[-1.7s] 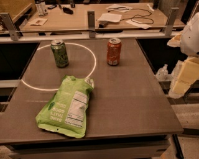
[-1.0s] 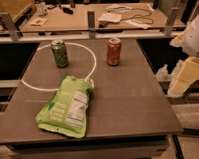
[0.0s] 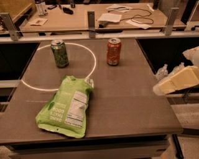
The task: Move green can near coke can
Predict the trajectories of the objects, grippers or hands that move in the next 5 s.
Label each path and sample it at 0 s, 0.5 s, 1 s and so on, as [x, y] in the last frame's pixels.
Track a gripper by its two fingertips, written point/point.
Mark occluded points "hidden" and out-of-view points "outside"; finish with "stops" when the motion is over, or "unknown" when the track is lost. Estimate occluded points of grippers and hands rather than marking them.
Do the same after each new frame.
robot gripper with yellow fingers: [156, 91]/[184, 53] [148, 89]/[183, 54] [141, 86]/[181, 54] [134, 86]/[177, 56] [133, 86]/[175, 55] [125, 89]/[168, 58] [103, 96]/[148, 66] [81, 96]/[131, 73] [66, 88]/[117, 69] [53, 83]/[106, 63] [47, 83]/[98, 63]

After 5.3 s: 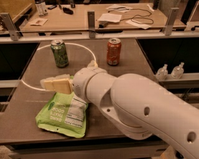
green soda can: [60, 54] [60, 54] [60, 54] [60, 54] [60, 54] [60, 54] [60, 54] [58, 54] [52, 54] [46, 55] [46, 56]
robot gripper with yellow fingers: [42, 84]/[93, 62] [37, 80]/[86, 60] [35, 76]/[81, 58] [34, 72]/[79, 56] [33, 69]/[76, 53] [32, 66]/[73, 51] [30, 64]/[69, 49] [31, 62]/[65, 49] [35, 59]/[59, 50] [35, 58]/[55, 49] [34, 58]/[55, 49]

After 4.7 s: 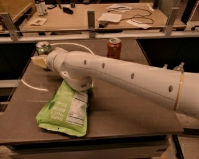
green soda can: [46, 56] [46, 56] [47, 55] [51, 54] [62, 54] [75, 55] [89, 57] [103, 60] [115, 61] [122, 61] [124, 61]
robot gripper with yellow fingers: [32, 59]/[57, 48] [35, 57]/[54, 49] [37, 56]/[54, 48] [42, 54]/[58, 47] [53, 54]/[69, 46] [66, 56]/[82, 48] [80, 58]/[97, 51] [94, 60]/[111, 53] [106, 61]/[124, 54] [113, 60]/[131, 54] [115, 60]/[134, 55]

